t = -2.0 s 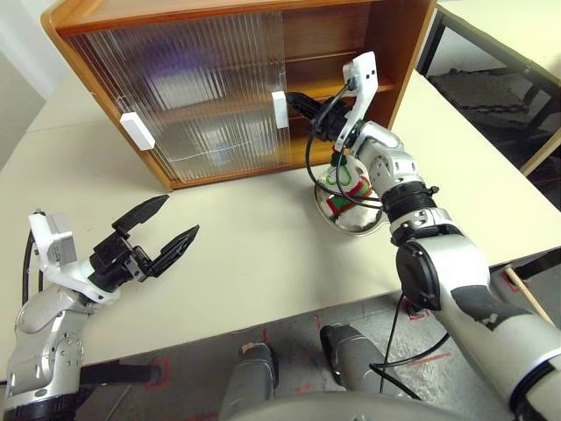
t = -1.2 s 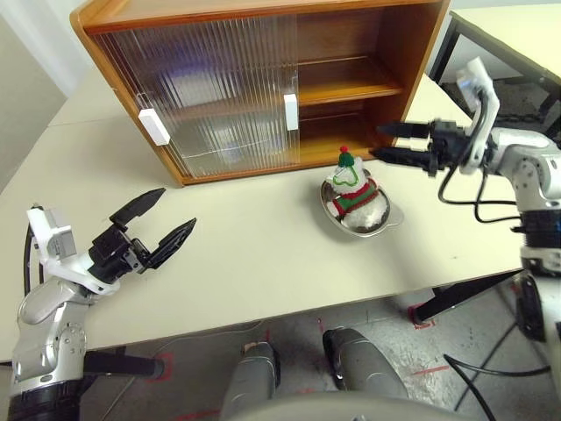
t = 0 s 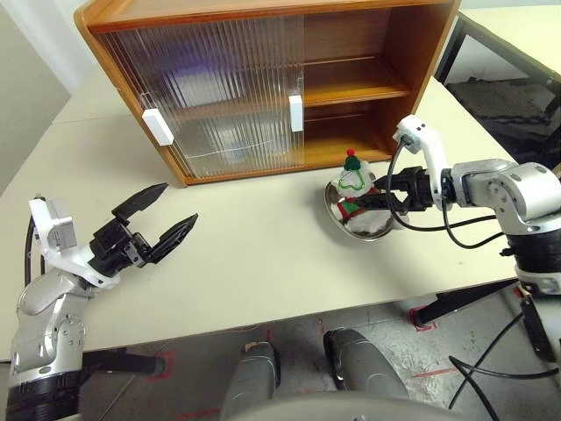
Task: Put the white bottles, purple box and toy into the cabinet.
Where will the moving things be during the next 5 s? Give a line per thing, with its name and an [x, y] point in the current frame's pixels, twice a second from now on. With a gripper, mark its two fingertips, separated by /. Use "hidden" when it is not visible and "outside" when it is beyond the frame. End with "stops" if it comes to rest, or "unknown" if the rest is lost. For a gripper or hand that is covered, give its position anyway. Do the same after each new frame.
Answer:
white plush toy with green hat: [362, 196] [366, 198] [363, 111] [361, 70] [358, 56] [360, 51] [361, 50] [362, 53] [363, 57] stops
left gripper: [168, 183]/[198, 214] [167, 182]/[197, 212] [167, 179]/[198, 209] [167, 181]/[197, 211] [167, 181]/[198, 211] [167, 183]/[198, 213] [166, 186]/[198, 215] [164, 188]/[195, 218] [162, 190]/[193, 220] [168, 192]/[197, 223] [184, 195]/[208, 229]
right gripper: [368, 183]/[352, 202] [368, 189]/[363, 196] [368, 105]/[365, 109] [367, 65]/[363, 69] [364, 53]/[359, 57] [367, 46]/[349, 53] [376, 53]/[346, 64] [396, 113]/[373, 123] [415, 174]/[400, 183] [417, 212]/[408, 219] [393, 217]/[389, 221]

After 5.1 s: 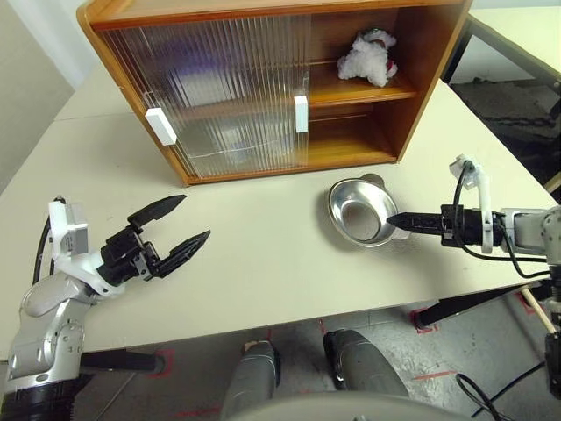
steel bowl with handles: [365, 211] [365, 209] [361, 215] [362, 215] [363, 216] [361, 219] [354, 193] [345, 160] [345, 141] [339, 129] [334, 127]
right gripper: [388, 218]/[386, 221] [390, 216]/[388, 219] [408, 206]/[405, 208] [400, 218]/[397, 220] [389, 209]/[387, 211] [391, 203]/[388, 205] [385, 175]/[383, 178] [377, 141]/[375, 145] [373, 127]/[370, 130] [365, 118]/[362, 122] [359, 114]/[354, 119]

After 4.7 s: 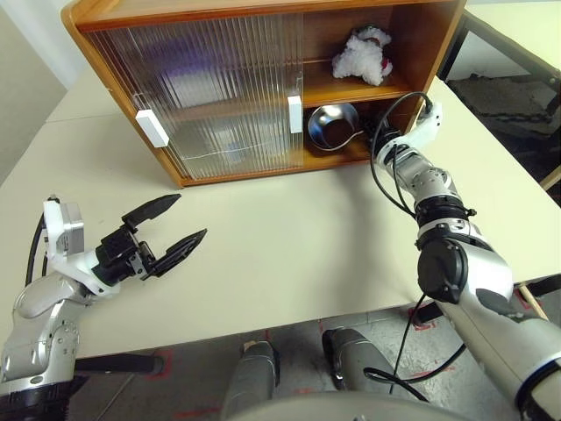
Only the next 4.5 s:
white plush toy with green hat: [363, 56] [366, 56] [352, 58] [359, 56] [359, 54] [362, 55] [360, 55] [347, 55] [339, 54] [340, 51]
steel bowl with handles: [335, 126] [334, 128] [325, 129] [329, 127] [328, 126] [331, 126] [330, 126] [320, 125] [315, 125] [315, 123]
ribbed glass sliding door: [227, 99] [230, 99] [218, 100] [224, 98] [222, 97] [241, 97] [296, 93] [348, 89] [339, 89] [337, 86]
left gripper: [181, 195]/[207, 229] [181, 194]/[208, 228] [181, 198]/[206, 232] [178, 198]/[204, 232] [179, 196]/[205, 229] [183, 194]/[209, 228] [184, 192]/[209, 227] [186, 189]/[211, 223] [191, 188]/[215, 222] [198, 181]/[224, 213]
right gripper: [361, 117]/[359, 120] [358, 112]/[352, 118] [360, 167]/[346, 172] [275, 139]/[272, 141] [276, 113]/[273, 117] [294, 110]/[292, 114] [346, 111]/[344, 115] [395, 105]/[392, 109] [390, 98]/[379, 102] [444, 174]/[423, 190]

